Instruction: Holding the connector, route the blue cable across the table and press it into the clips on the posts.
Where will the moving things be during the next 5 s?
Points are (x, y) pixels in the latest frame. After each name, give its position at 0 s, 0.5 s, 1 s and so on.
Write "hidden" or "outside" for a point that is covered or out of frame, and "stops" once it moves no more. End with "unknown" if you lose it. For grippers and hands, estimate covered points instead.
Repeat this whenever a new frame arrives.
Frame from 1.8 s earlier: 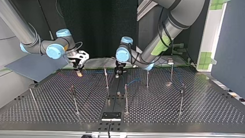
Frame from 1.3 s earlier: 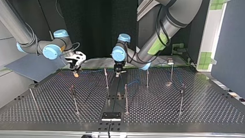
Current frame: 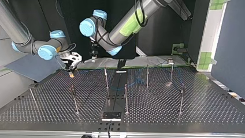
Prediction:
blue cable with connector: (129, 85) (129, 85) (129, 85) (129, 85) (129, 85) (128, 85) (127, 85) (125, 85) (123, 85) stops
robot's left gripper: (93, 59) (94, 64) (93, 71) (94, 70) (91, 74) (93, 74) (90, 72) (83, 74) (79, 77) (89, 91) (88, 96)
robot's right gripper: (74, 73) (75, 73) (75, 73) (75, 73) (75, 73) (75, 74) (70, 79) (61, 83) (50, 88) (53, 88) (53, 90)

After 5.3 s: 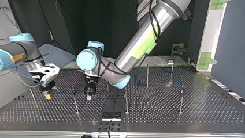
robot's left gripper: (89, 99) (87, 96) (87, 88) (76, 78) (84, 87) (96, 92) (100, 83) (104, 76) (108, 70) (112, 64) (123, 62)
robot's right gripper: (52, 93) (55, 95) (55, 95) (55, 95) (57, 95) (59, 95) stops

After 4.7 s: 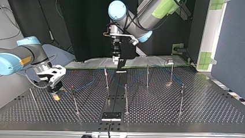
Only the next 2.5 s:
robot's left gripper: (115, 63) (128, 60) (128, 52) (130, 47) stops

